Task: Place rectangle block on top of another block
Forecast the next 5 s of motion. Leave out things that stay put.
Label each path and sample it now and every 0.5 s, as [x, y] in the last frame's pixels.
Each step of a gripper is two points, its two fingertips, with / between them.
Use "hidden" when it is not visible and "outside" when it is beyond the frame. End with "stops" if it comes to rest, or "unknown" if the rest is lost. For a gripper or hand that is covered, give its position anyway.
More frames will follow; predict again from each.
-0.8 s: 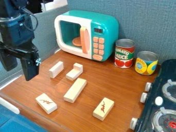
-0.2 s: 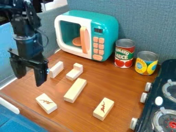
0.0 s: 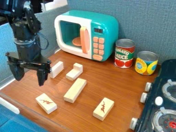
wooden block with red logo: [46, 103] [46, 103] [46, 103] [46, 103] [46, 103] [46, 104] [41, 83] [51, 73] [63, 79] [72, 86] [71, 87]
black robot gripper: [19, 80]/[41, 85] [23, 97]/[49, 95] [29, 100]/[53, 96] [34, 104]/[56, 97] [38, 107]/[56, 99] [39, 108]/[53, 103] [33, 86]/[49, 84] [44, 74]/[59, 76] [57, 80]/[71, 83] [66, 86]/[78, 90] [65, 87]/[77, 91]

